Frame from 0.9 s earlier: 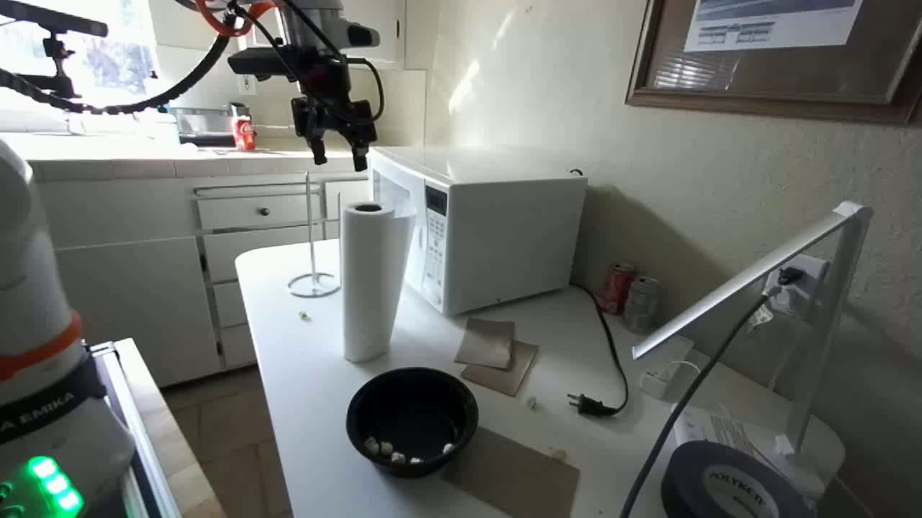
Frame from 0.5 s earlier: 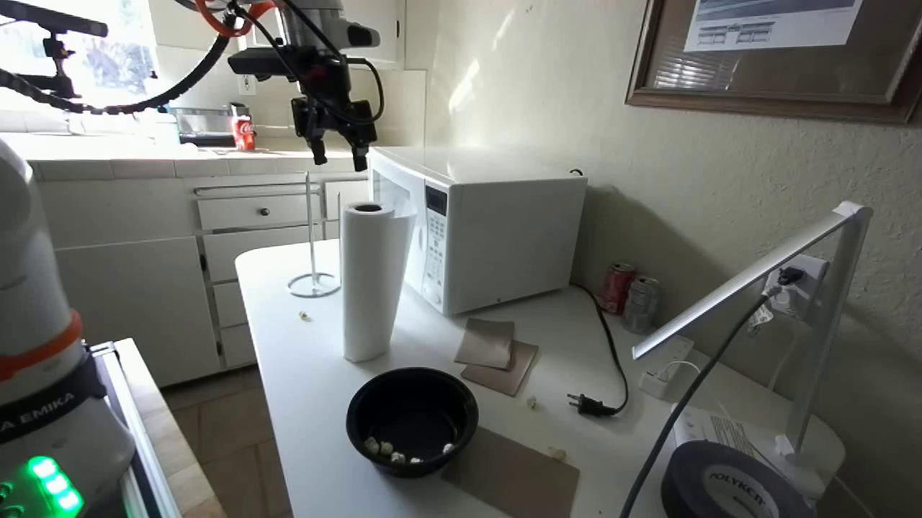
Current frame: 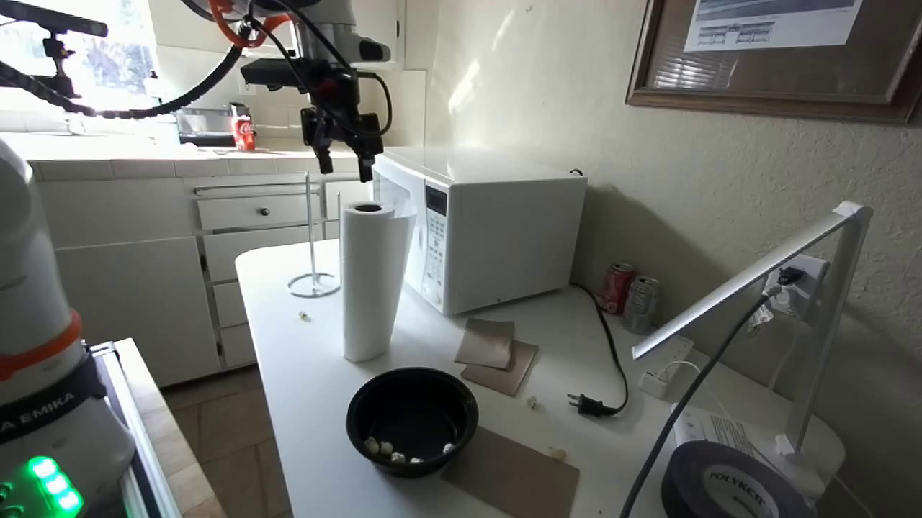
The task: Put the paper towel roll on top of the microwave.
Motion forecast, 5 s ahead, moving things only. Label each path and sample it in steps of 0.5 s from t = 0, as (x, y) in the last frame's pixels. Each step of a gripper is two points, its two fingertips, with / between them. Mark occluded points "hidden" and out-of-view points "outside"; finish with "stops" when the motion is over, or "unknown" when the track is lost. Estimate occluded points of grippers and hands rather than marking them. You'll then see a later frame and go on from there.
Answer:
white paper towel roll: (372, 281) (372, 281) (372, 281) (372, 281) (371, 281) (370, 276) (370, 265) (383, 204) (402, 161) (412, 139) (420, 85)
gripper: (368, 182)/(330, 175) (382, 192)/(345, 185) (382, 204)/(346, 194) (377, 207)/(341, 197) (368, 213)/(339, 204) (357, 215)/(349, 212) (360, 194)/(355, 193) (369, 126)/(364, 126) (385, 75)/(379, 76) (386, 72)/(380, 73) (391, 2)/(385, 4)

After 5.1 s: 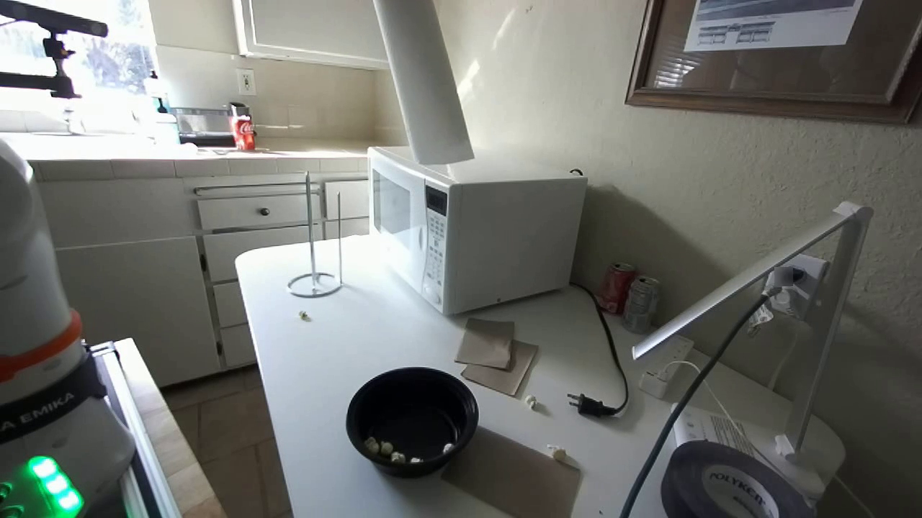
white paper towel roll: (422, 68) (440, 49) (449, 62) (454, 77) (455, 88) (457, 93) (457, 95) (458, 97) (461, 98) stops
gripper: outside outside outside (434, 6)/(428, 8) (437, 17)/(431, 19) (437, 24)/(431, 25) (437, 28)/(430, 29) (437, 31)/(429, 32) (450, 25)/(416, 30) (458, 10)/(413, 18) outside

